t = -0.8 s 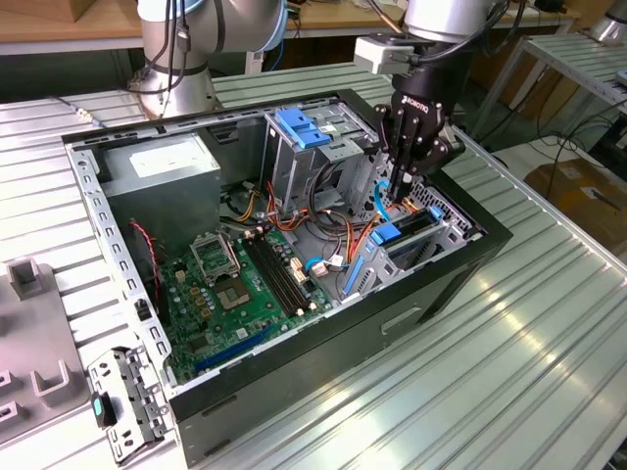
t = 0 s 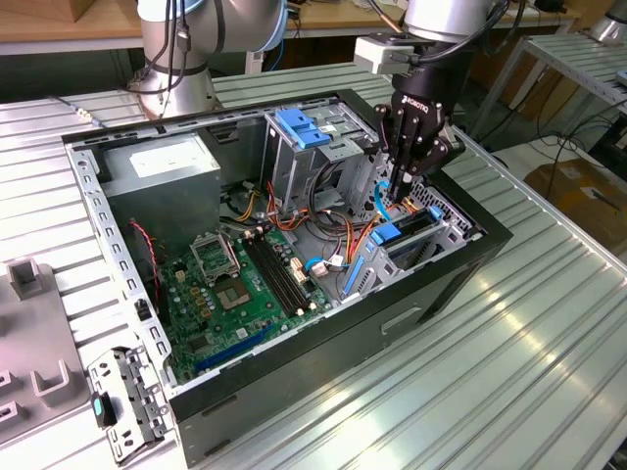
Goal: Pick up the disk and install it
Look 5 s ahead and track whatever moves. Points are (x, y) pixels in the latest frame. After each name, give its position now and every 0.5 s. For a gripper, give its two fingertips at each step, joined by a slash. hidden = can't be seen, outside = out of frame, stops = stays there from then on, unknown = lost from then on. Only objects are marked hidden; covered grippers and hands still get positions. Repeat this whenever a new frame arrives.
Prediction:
gripper: (399, 191)/(402, 194) (399, 191)/(402, 194) (403, 193)/(407, 196) (404, 194)/(407, 196) (408, 206)/(411, 209) stops

